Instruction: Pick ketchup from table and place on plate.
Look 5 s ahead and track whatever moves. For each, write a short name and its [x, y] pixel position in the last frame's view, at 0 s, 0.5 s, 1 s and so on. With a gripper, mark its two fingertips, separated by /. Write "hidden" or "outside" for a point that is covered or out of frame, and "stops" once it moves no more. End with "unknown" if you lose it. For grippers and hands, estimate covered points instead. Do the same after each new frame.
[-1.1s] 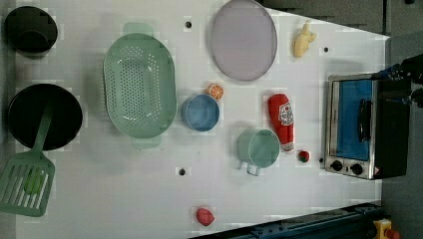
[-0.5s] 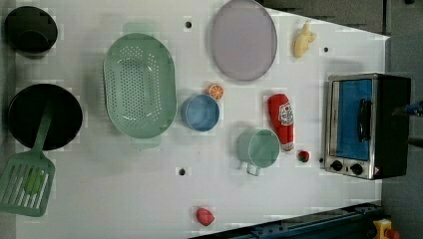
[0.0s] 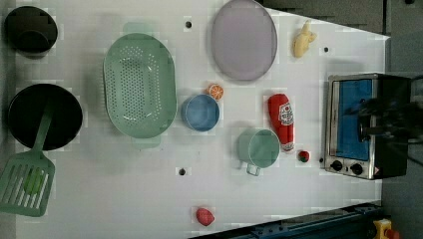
red ketchup bottle: [282, 121] [282, 121] [282, 121] [281, 121] [280, 120] [287, 119] [301, 109] [325, 70] [297, 46] [273, 40] [257, 38]
black robot gripper: [346, 112]/[362, 131] [309, 125]/[306, 127] [297, 123]/[293, 125] [284, 127]/[278, 130] [279, 128]/[273, 130] [284, 127]/[278, 129] [296, 116]/[290, 119] [316, 78]/[311, 79] [290, 55]/[284, 57] [266, 48]/[261, 49] [251, 44]/[244, 45]

